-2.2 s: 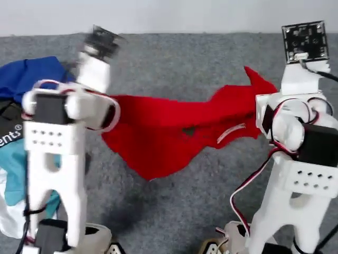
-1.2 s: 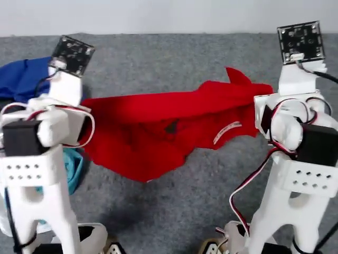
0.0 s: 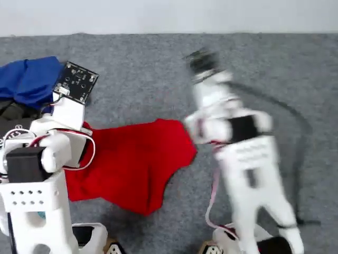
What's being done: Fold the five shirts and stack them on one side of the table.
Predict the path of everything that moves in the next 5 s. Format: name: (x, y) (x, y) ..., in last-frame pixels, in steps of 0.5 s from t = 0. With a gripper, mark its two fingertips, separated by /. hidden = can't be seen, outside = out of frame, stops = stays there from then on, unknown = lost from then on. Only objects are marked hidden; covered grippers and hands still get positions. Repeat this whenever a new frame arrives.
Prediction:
red T-shirt: (124, 163) (124, 163) (124, 163) (126, 163) (127, 161) (138, 155) (161, 147) (161, 149) (161, 149) (161, 148) (163, 139)
left gripper: (76, 129)/(79, 131) (77, 130)/(80, 132) (77, 131)/(80, 132) (80, 133)/(84, 135) (80, 133)/(84, 135) (80, 133)/(84, 135) (81, 133)/(84, 135) (88, 141)/(91, 142) stops
right gripper: (194, 122)/(204, 116) (128, 160)/(135, 152) (118, 165)/(126, 155) (114, 162)/(121, 155) (127, 148)/(130, 145) (163, 129)/(166, 126) (211, 121)/(214, 120) (203, 132)/(212, 127) (194, 152)/(201, 147) (192, 142)/(196, 140) (202, 120)/(206, 118)

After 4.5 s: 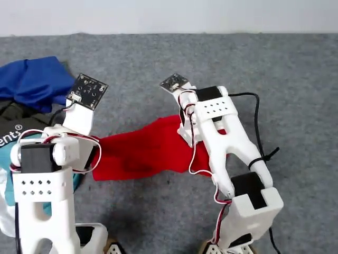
red T-shirt: (161, 148) (163, 139) (168, 126) (181, 106) (184, 131) (181, 145) (179, 131) (177, 119) (177, 123) (175, 135) (174, 146)
left gripper: (88, 141)/(91, 142) (88, 140)/(91, 142) (80, 115)/(84, 117) (59, 86)/(64, 86) (30, 102)/(37, 100) (32, 102)/(39, 100) (55, 75)/(61, 74) (77, 54)/(82, 54) (97, 60)/(101, 61) (102, 83)/(106, 84) (101, 102)/(105, 103)
right gripper: (192, 142)/(196, 140) (202, 120)/(206, 118) (225, 97)/(230, 95) (261, 84)/(271, 84) (288, 100)/(304, 103) (285, 98)/(300, 101) (268, 77)/(278, 77) (251, 58)/(257, 57) (239, 57)/(243, 56) (232, 81)/(236, 80) (228, 113)/(232, 112)

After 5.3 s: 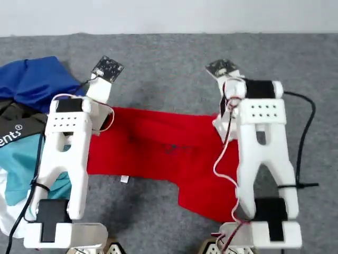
red T-shirt: (173, 153) (172, 156) (172, 157) (172, 159) (173, 160) (175, 160) (176, 160) (176, 159) (175, 157) (174, 154) (174, 153)
left gripper: (103, 116)/(107, 118) (102, 139)/(106, 141) (90, 150)/(93, 151) (87, 156)/(93, 154) (105, 149)/(117, 150) (107, 149)/(119, 149) (109, 148)/(121, 147) (109, 143)/(120, 141) (106, 130)/(117, 129) (104, 118)/(113, 116) (100, 116)/(109, 115)
right gripper: (227, 134)/(231, 133) (229, 165)/(232, 162) (228, 178)/(231, 176) (227, 175)/(233, 172) (228, 152)/(238, 148) (232, 150)/(243, 146) (237, 148)/(248, 144) (237, 152)/(247, 148) (227, 165)/(236, 159) (218, 179)/(225, 171) (207, 194)/(212, 184)

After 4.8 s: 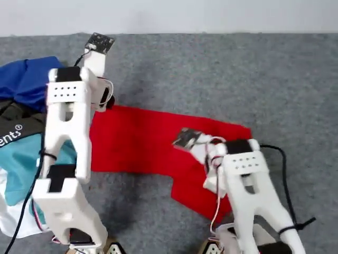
red T-shirt: (174, 153) (174, 153) (174, 153) (174, 153) (174, 153) (174, 153) (174, 153) (174, 153) (173, 152) (171, 148) (170, 145)
left gripper: (102, 110)/(111, 108) (98, 123)/(107, 124) (97, 132)/(107, 134) (97, 134)/(107, 137) (97, 140)/(108, 143) stops
right gripper: (212, 187)/(219, 178) (202, 200)/(206, 190) (210, 193)/(215, 184) (226, 174)/(236, 169) (223, 177)/(232, 170) (209, 199)/(213, 189) (204, 212)/(206, 201) (205, 211)/(206, 204) (205, 200)/(206, 196) (205, 177)/(206, 173) (204, 162)/(206, 159)

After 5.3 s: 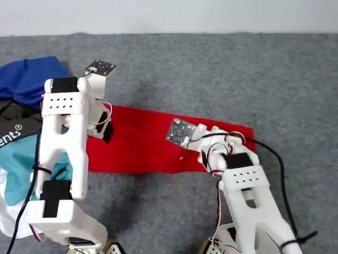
left gripper: (97, 140)/(108, 143) (97, 140)/(108, 143) (96, 140)/(107, 143) (92, 136)/(103, 138) (88, 133)/(99, 133) (88, 133)/(99, 133) (87, 133)/(98, 133) (85, 134)/(96, 134) (82, 135)/(93, 135) (88, 136)/(97, 137) (96, 138)/(102, 138)
right gripper: (204, 153)/(206, 150) (201, 147)/(206, 141) (201, 142)/(208, 134) (191, 146)/(199, 137) (182, 148)/(190, 139) (185, 139)/(193, 131) (190, 136)/(199, 128) (200, 140)/(209, 132) (210, 145)/(218, 137) (212, 146)/(220, 138) (212, 147)/(221, 139)

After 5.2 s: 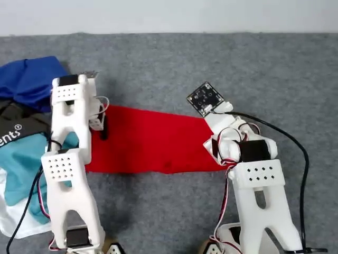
red T-shirt: (167, 143) (174, 143) (181, 143) (190, 143) (202, 143) (207, 143) (211, 143) (214, 144) stops
left gripper: (99, 138)/(104, 139) (123, 132)/(127, 134) (147, 127)/(151, 129) (176, 126)/(180, 128) (209, 129)/(213, 132) (229, 126)/(232, 129) (245, 129)/(248, 132) (250, 131)/(255, 138) (230, 116)/(241, 130) (198, 105)/(209, 112) (192, 117)/(203, 124)
right gripper: (212, 147)/(221, 139) (234, 148)/(243, 143) (255, 150)/(266, 146) (271, 154)/(283, 152) (285, 159)/(296, 158) (297, 165)/(308, 166) (308, 168)/(318, 170) stops

